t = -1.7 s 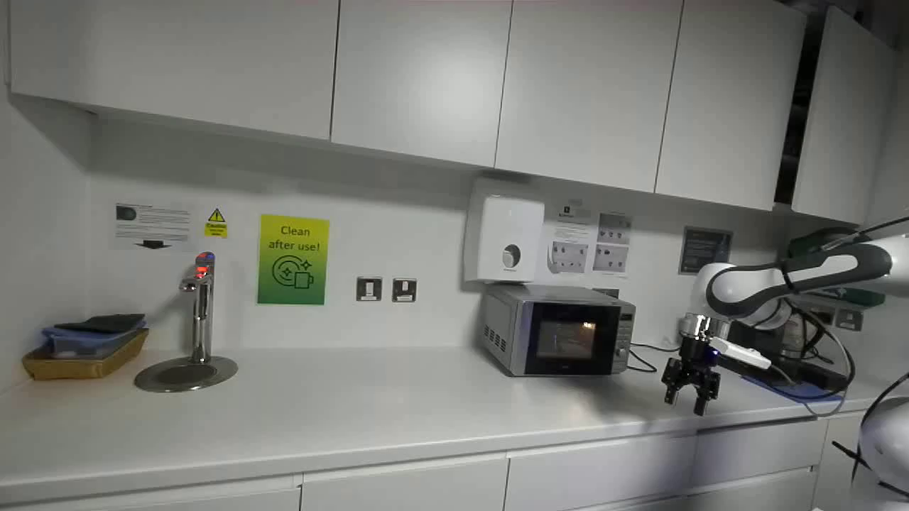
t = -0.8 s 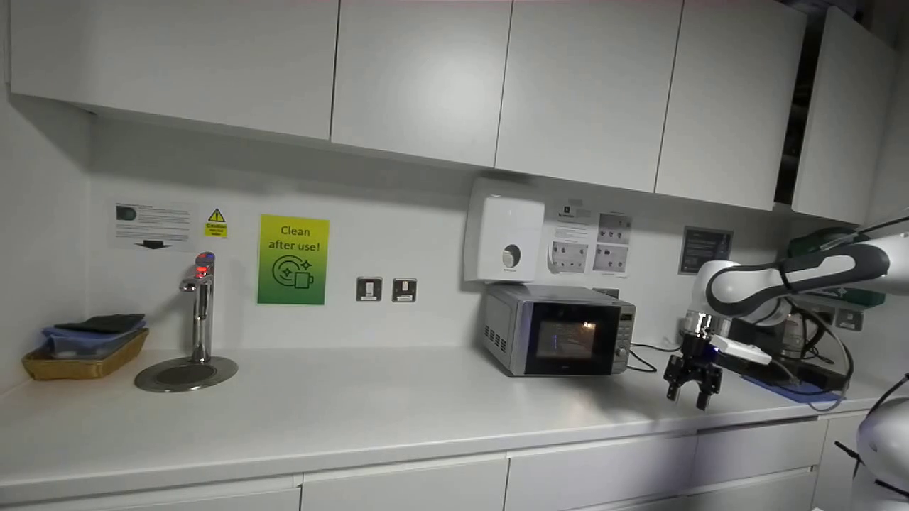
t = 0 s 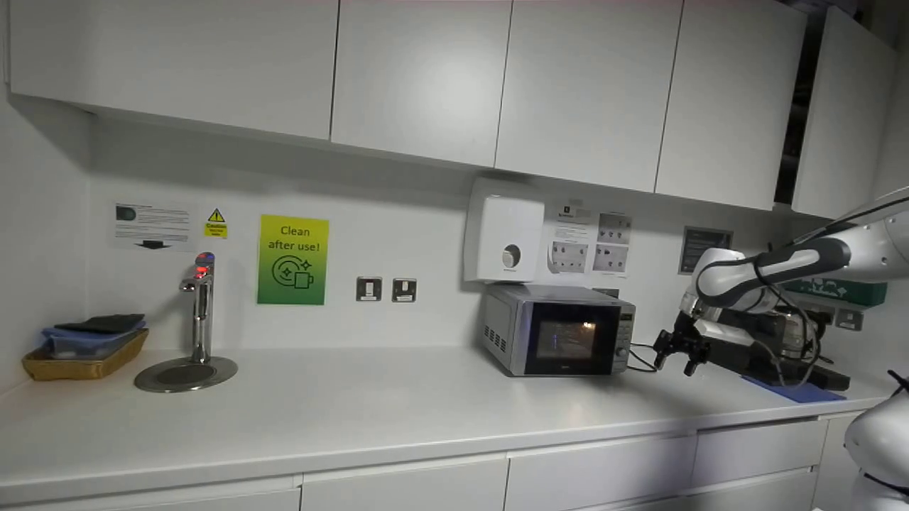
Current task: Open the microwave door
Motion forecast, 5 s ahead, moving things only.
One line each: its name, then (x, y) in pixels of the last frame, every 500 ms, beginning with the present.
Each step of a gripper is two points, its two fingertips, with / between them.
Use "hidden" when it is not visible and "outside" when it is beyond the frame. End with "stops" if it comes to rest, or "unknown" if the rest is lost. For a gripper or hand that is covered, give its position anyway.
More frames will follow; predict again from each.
gripper: (686, 374)/(659, 369) (669, 353)/(641, 343) (661, 338)/(631, 324) (655, 326)/(628, 310) (647, 320)/(624, 303) (640, 313)/(621, 295) (631, 312)/(615, 294) (619, 311)/(605, 293) (618, 317)/(603, 300) stops

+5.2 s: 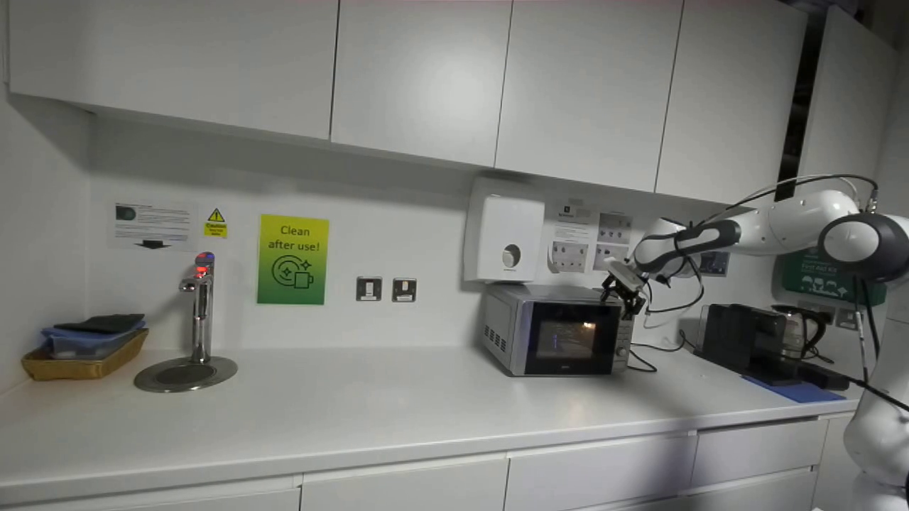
black microwave door: (570, 338) (570, 338) (571, 339) (573, 341) (576, 343) (578, 345) (579, 348) stops
gripper: (621, 319)/(604, 302) (622, 321)/(603, 304) (622, 331)/(602, 314) (618, 331)/(597, 314) (614, 330)/(593, 313) (624, 335)/(601, 319) (629, 338)/(608, 321) (629, 336)/(612, 317) (632, 339)/(617, 320) (633, 341)/(619, 321) (623, 337)/(613, 317)

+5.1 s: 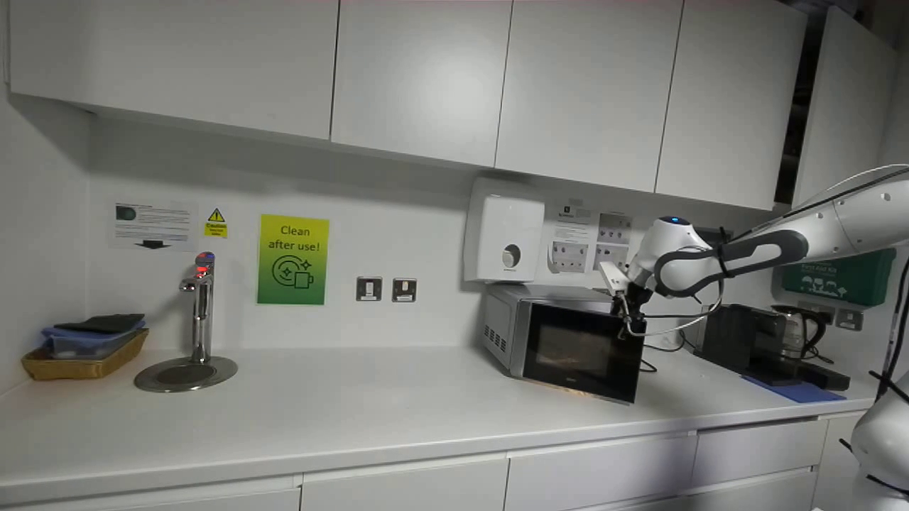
gripper: (621, 337)/(612, 317) (614, 338)/(609, 320) (611, 338)/(607, 321) (611, 336)/(605, 319) (611, 336)/(606, 319) (610, 337)/(607, 321) (607, 335)/(608, 321) (608, 337)/(610, 326) (608, 339)/(609, 330) (607, 339)/(609, 329) (597, 337)/(599, 327)

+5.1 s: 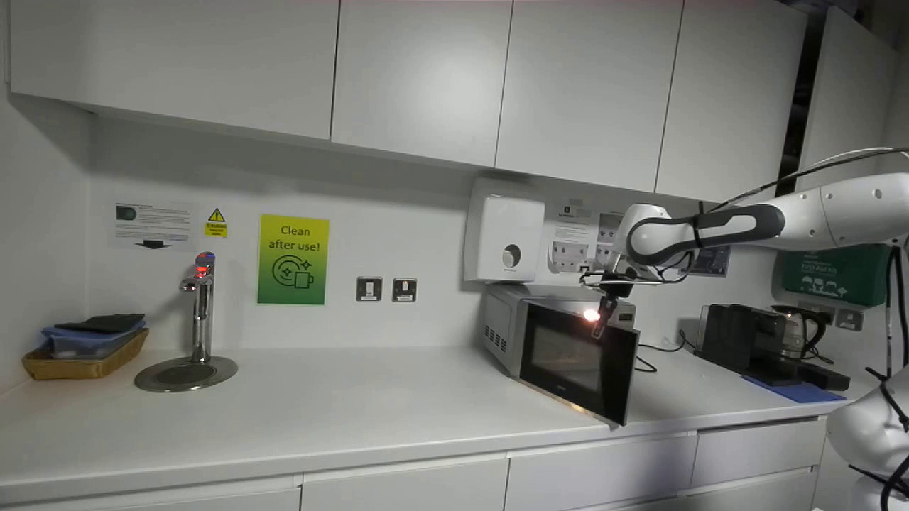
gripper: (595, 337)/(598, 327) (587, 337)/(589, 327) (581, 336)/(583, 326) (575, 336)/(579, 329) (575, 337)/(579, 330) (576, 345)/(588, 342) (573, 345)/(588, 341) (562, 338)/(578, 332) (553, 332)/(570, 326) (551, 324)/(568, 317) (549, 314)/(567, 306)

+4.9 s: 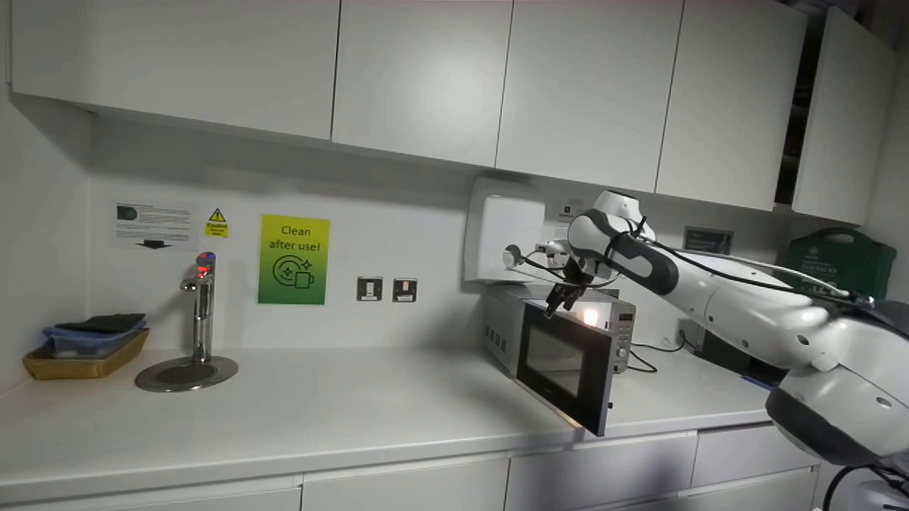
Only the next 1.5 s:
gripper: (549, 316)/(567, 309) (550, 304)/(568, 296) (559, 291)/(577, 283) (567, 281)/(586, 273)

